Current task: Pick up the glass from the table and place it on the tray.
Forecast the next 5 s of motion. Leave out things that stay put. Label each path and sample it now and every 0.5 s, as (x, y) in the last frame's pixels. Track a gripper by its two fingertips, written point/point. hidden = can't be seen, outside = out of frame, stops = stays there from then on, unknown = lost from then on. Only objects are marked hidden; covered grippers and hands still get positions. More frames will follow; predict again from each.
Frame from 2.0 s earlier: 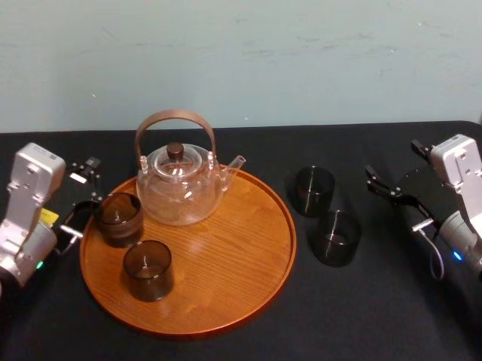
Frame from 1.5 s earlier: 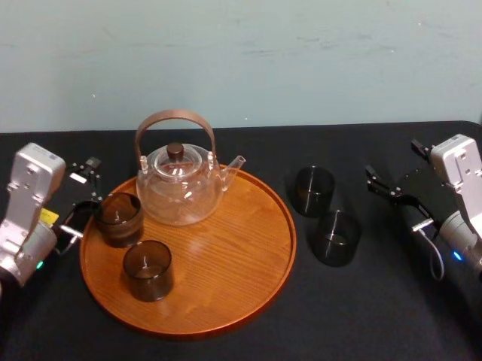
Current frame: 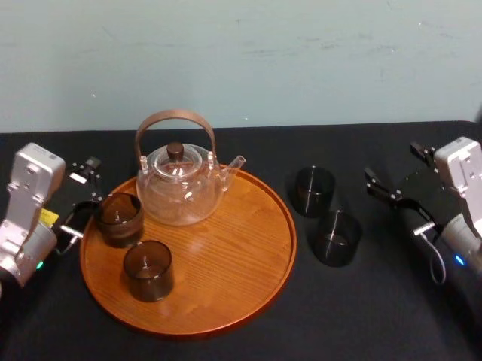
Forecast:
smoky glass cup: (337, 238) (337, 238) (337, 238) (337, 238) (337, 238) (337, 238) (337, 238) (337, 238) (337, 238) (324, 236) (284, 240)
robot's right gripper: (370, 168)/(413, 146) (366, 191)/(410, 167) (341, 231)/(383, 205) (341, 238)/(381, 215) (328, 242)/(365, 219) (322, 240)/(358, 218) (318, 237)/(353, 217) (318, 236)/(352, 216) (319, 236)/(351, 217) (310, 231)/(342, 209) (264, 248)/(293, 219)

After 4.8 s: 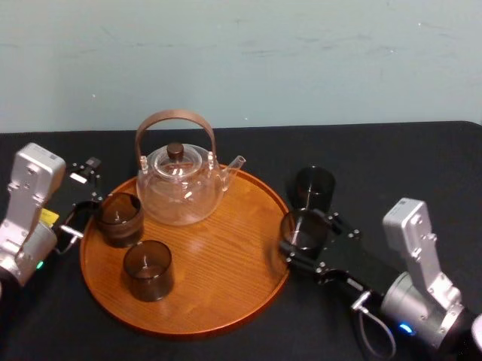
smoky glass cup: (304, 238) (256, 245) (219, 253) (205, 266) (201, 276) stops
robot's right gripper: (283, 239)/(314, 213) (233, 256)/(261, 224) (195, 258)/(223, 225) (183, 273)/(210, 240) (181, 284)/(208, 252) (181, 292)/(210, 256) (187, 276)/(218, 237) (213, 271)/(245, 231) (290, 249)/(326, 219) (349, 218)/(388, 200) (332, 206)/(368, 188)

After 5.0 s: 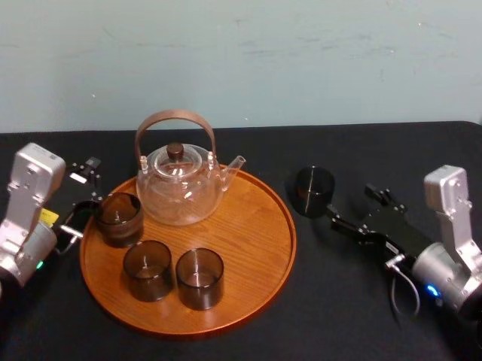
smoky glass cup: (313, 192) (313, 192) (313, 192) (314, 191) (314, 191) (314, 191) (314, 191) (313, 191) (313, 191) (297, 192) (280, 192)
robot's right gripper: (332, 206)/(368, 188) (315, 196)/(349, 178) (302, 186)/(334, 167) (298, 184)/(331, 165) (297, 188)/(329, 169) (298, 188)/(330, 169) (298, 187)/(329, 169) (299, 186)/(328, 170) (299, 186)/(328, 170) (301, 177)/(330, 158) (275, 181)/(303, 157)

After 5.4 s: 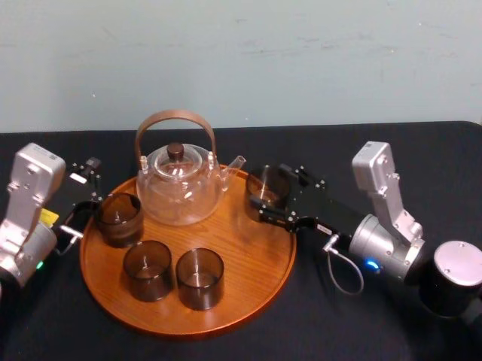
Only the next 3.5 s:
smoky glass cup: (267, 193) (256, 204) (252, 211) (250, 217) stops
robot's right gripper: (253, 194)/(280, 168) (242, 204)/(268, 178) (238, 212)/(263, 186) (238, 212)/(265, 184) (241, 207)/(269, 178) (269, 184)/(302, 154) (339, 185)/(378, 161) (352, 187)/(392, 165)

